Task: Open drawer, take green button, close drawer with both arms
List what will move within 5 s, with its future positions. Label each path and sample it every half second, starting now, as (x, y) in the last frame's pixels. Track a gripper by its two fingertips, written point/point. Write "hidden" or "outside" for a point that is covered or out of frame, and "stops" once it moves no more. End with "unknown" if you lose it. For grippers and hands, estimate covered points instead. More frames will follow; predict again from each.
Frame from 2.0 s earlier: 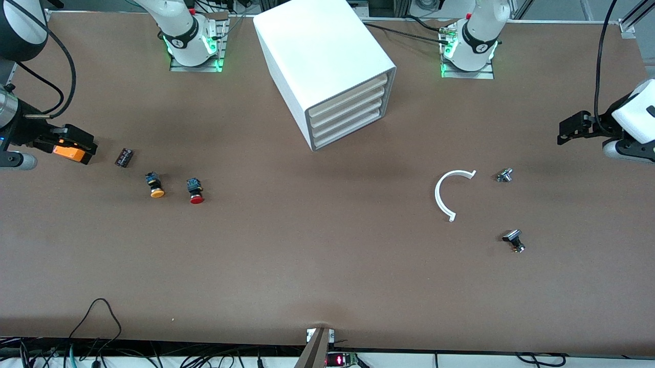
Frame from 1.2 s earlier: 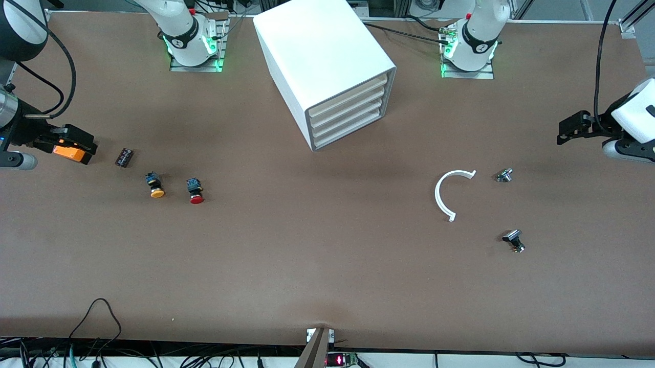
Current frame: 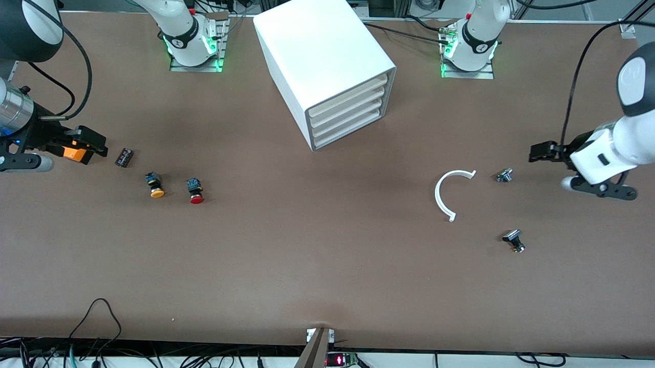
white drawer: (331, 99) (331, 99) (331, 99) (331, 99) (331, 99) (331, 99) (331, 99) (340, 111) (356, 132) (362, 142) (362, 142)
robot's left gripper: (531, 158)/(567, 165) (454, 164)/(474, 169) (396, 147)/(404, 149) (362, 126)/(372, 130) (356, 117)/(366, 122) (355, 114)/(360, 116) (356, 114)/(359, 116) (369, 133)/(372, 134) (387, 160)/(390, 162) (396, 175)/(403, 178) (442, 193)/(463, 206)
robot's right gripper: (64, 153)/(104, 153) (80, 159)/(118, 159) (97, 167)/(135, 164) (117, 171)/(155, 166) (191, 175)/(226, 162) (283, 163)/(300, 134) (304, 168)/(303, 136) (318, 165)/(315, 134) (321, 166)/(318, 135) (335, 165)/(331, 135) (359, 152)/(353, 124)

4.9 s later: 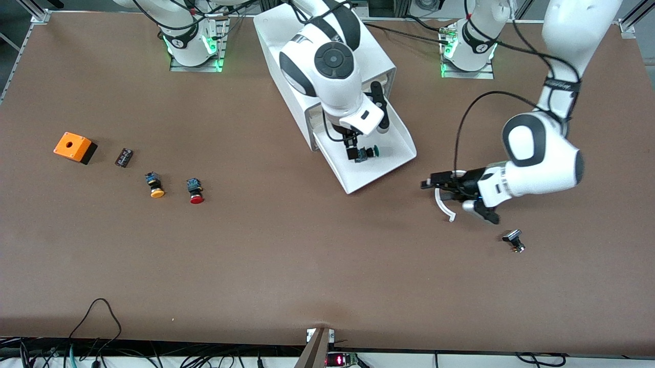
green button: (365, 153) (365, 153) (365, 153) (365, 153) (365, 153) (365, 153) (371, 154) (370, 155) (332, 178) (287, 188) (246, 196)
robot's left gripper: (422, 187)/(440, 198) (499, 185)/(527, 201) (562, 145)/(605, 156) stops
robot's right gripper: (352, 155)/(347, 126) (363, 158)/(358, 131) (361, 163)/(356, 137) (362, 169)/(357, 144) (363, 171)/(358, 147) (363, 167)/(361, 155) (367, 166)/(365, 155) (363, 162)/(363, 151) (320, 187)/(324, 175) (270, 198)/(278, 186) (232, 193)/(243, 185)

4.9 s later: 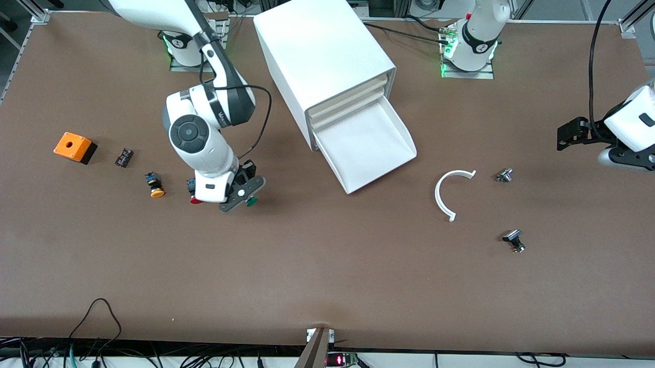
white drawer: (362, 142) (362, 142) (362, 142) (362, 142) (362, 142) (362, 142) (362, 142) (362, 142) (360, 139) (359, 137) (338, 109)
green button: (248, 196) (233, 196) (223, 195) stops
robot's left gripper: (559, 147)/(604, 153) (557, 148)/(601, 155) (544, 154)/(585, 161) (512, 169)/(546, 169) (470, 189)/(500, 184) (444, 192)/(474, 185) (411, 207)/(438, 199) (394, 212)/(420, 203) (366, 204)/(388, 191) (364, 187)/(386, 173) (341, 150)/(363, 139)
robot's right gripper: (235, 194)/(246, 186) (215, 196)/(226, 192) (216, 193)/(228, 190) (204, 189)/(231, 186) (182, 185)/(215, 183) (144, 187)/(179, 188) (77, 179)/(112, 184) (44, 156)/(83, 158) (51, 137)/(91, 137) (57, 137)/(95, 136) (60, 138)/(98, 140)

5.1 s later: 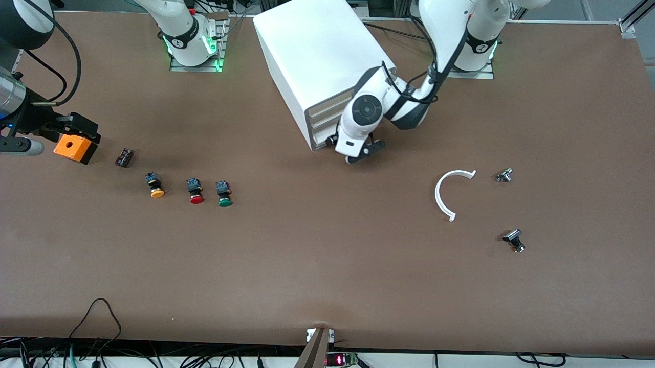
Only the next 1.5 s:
robot's left gripper: (333, 141)/(355, 129) (332, 143)/(354, 130) (414, 186)/(441, 176) (490, 161)/(528, 160)

